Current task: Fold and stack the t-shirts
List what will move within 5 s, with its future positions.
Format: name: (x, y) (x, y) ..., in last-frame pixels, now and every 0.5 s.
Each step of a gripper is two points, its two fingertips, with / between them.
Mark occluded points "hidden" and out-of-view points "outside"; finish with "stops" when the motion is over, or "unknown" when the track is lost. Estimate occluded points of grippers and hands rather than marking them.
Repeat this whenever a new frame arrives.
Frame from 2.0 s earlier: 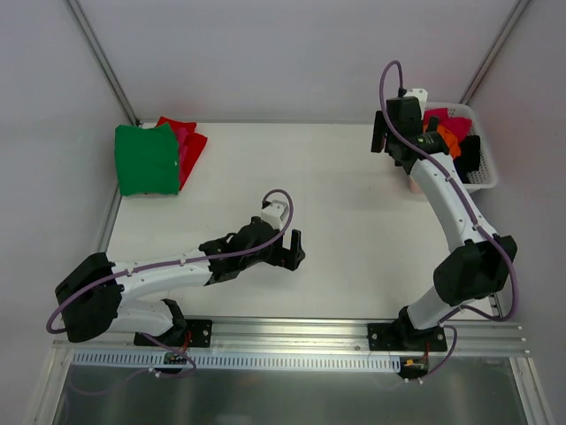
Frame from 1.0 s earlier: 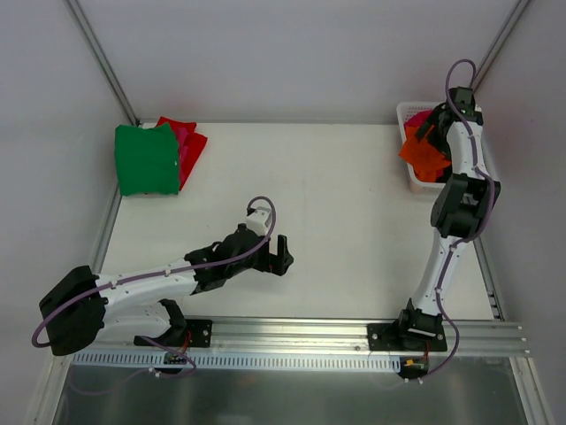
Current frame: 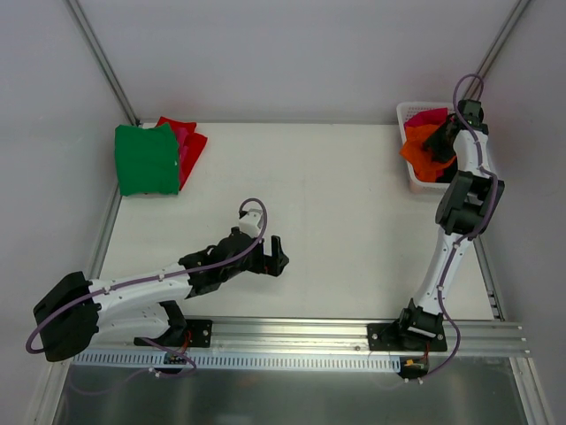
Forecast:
orange t-shirt: (428, 152) (428, 152) (428, 152) (428, 152) (430, 149) (395, 137) (312, 182) (272, 203) (272, 203) (272, 204) (313, 188)
robot's left gripper: (260, 250)/(288, 258) (260, 253)/(288, 260) (260, 252)/(288, 260) (259, 251)/(287, 259) (259, 252)/(287, 259) (258, 253)/(286, 259) (244, 237)/(273, 241) (243, 215)/(273, 213) (265, 192)/(278, 190) (279, 196)/(280, 196) (318, 145)/(319, 145)
robot's right gripper: (425, 151)/(433, 160) (428, 143)/(442, 156) (429, 144)/(441, 155) (427, 158)/(427, 158) (444, 139)/(444, 139) (387, 91)/(387, 91) (318, 155)/(337, 149) (341, 170)/(368, 169) (346, 196)/(373, 195) (349, 197)/(376, 197) (355, 196)/(384, 197)

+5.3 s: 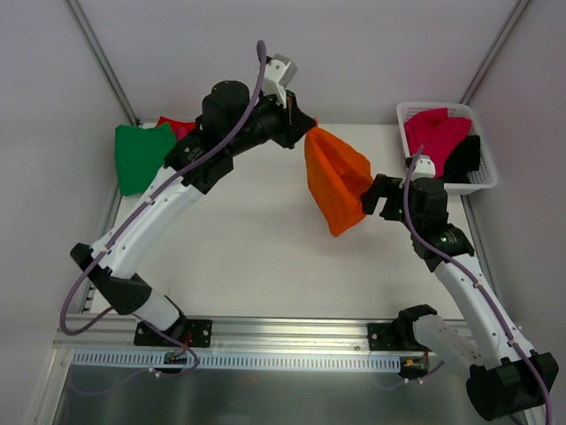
orange t-shirt: (338, 179) (281, 189) (277, 197) (341, 214) (306, 256) (306, 256) (310, 254) (314, 252) (316, 251) (316, 251) (310, 246)
robot's left gripper: (313, 119)/(315, 120) (242, 116)/(244, 116) (292, 123)/(294, 123) (302, 165)/(304, 166) (249, 206)/(282, 211) (289, 266)/(315, 274) (299, 284)/(315, 289) (309, 283)/(310, 284) (325, 292)/(340, 304) (331, 298)/(343, 310) (329, 296)/(330, 297)
robot's right gripper: (363, 195)/(393, 199) (410, 197)/(441, 215) (417, 201)/(448, 220) stops

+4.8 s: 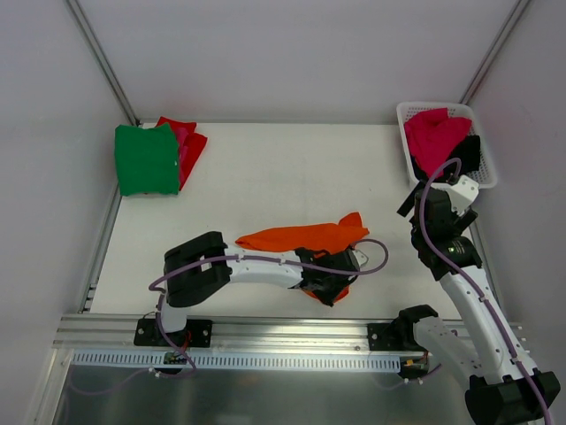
orange t-shirt: (316, 251) (304, 240) (281, 233) (265, 226) (263, 223) (263, 220) (282, 213) (300, 206) (305, 210) (309, 216) (313, 226)
robot's left gripper: (330, 298)/(333, 301) (304, 272)/(306, 273) (253, 191)/(255, 192) (233, 156)/(235, 156) (230, 141)/(232, 141) (220, 141)/(223, 141) (213, 153)/(216, 153) (207, 163)/(209, 163) (189, 169)/(191, 169) (181, 170)/(183, 170) (209, 191)/(211, 191)
robot's right gripper: (415, 203)/(446, 222) (416, 203)/(446, 222) (407, 206)/(437, 223) (368, 209)/(394, 223) (314, 211)/(328, 226) (292, 228)/(298, 237) (316, 221)/(316, 221) (400, 183)/(400, 183) (455, 208)/(455, 208) (464, 212)/(464, 212) (430, 211)/(430, 211)

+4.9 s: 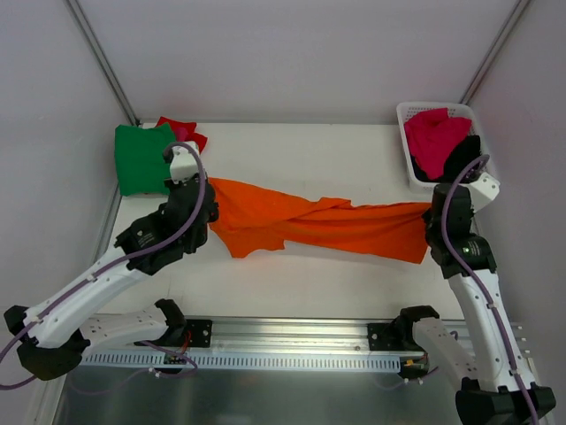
orange t-shirt: (313, 221) (312, 237) (312, 237) (312, 237) (312, 237) (312, 237) (312, 237) (313, 237) (309, 236) (296, 218) (289, 210)
robot's left gripper: (197, 178)/(199, 178) (198, 206)/(234, 202) (211, 241)/(244, 237) (220, 259)/(247, 250) (222, 265)/(243, 251) (221, 267)/(235, 253) (227, 262)/(233, 254) (234, 251)/(235, 250) (242, 214)/(243, 213) (235, 157)/(237, 157) (216, 163)/(238, 147)
robot's right gripper: (442, 208)/(442, 208) (408, 202)/(436, 219) (406, 201)/(435, 218) (404, 203)/(432, 221) (405, 203)/(433, 220) (405, 203)/(434, 221) (406, 204)/(434, 222) (406, 206)/(434, 223) (406, 206)/(434, 223) (405, 206)/(433, 223) (400, 210)/(428, 227)

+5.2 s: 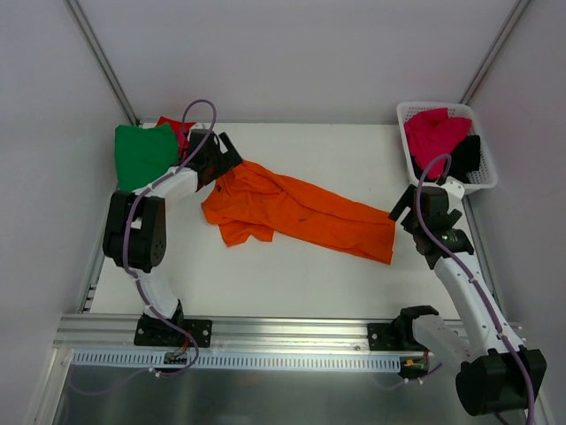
robot's left gripper: (218, 173)/(241, 158) (233, 180)/(241, 176) (234, 189)/(241, 185) (225, 186)/(232, 183) (227, 185)/(233, 182) (224, 169)/(230, 166) (232, 182)/(237, 179) (228, 193)/(233, 190) (226, 195)/(230, 193) (229, 194)/(233, 192) (231, 194)/(232, 194)

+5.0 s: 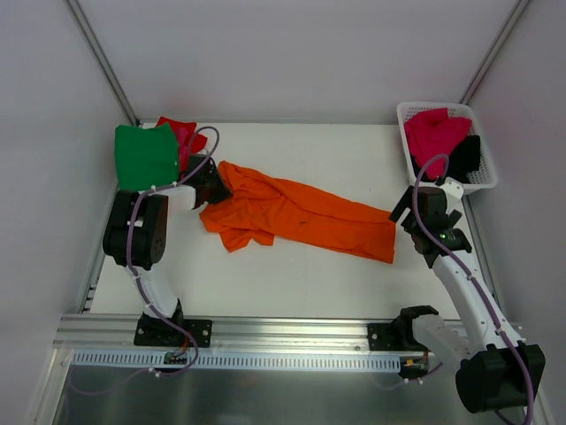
orange t-shirt: (287, 212) (287, 212) (286, 207) (285, 195) stops
robot's left gripper: (231, 194)/(232, 193) (234, 171)/(235, 170) (241, 136)/(242, 135) (239, 108)/(240, 107) (232, 113)/(233, 113) (232, 122)/(233, 121) (231, 137)/(232, 136) (228, 136)/(229, 135) stops
robot's right gripper: (401, 212)/(429, 228) (401, 212)/(429, 228) (395, 217)/(424, 232) (377, 207)/(404, 219) (373, 195)/(400, 208) (377, 189)/(377, 189) (374, 191)/(374, 191) (373, 184)/(373, 184) (375, 181)/(375, 181) (377, 171)/(377, 171) (368, 193)/(368, 193)

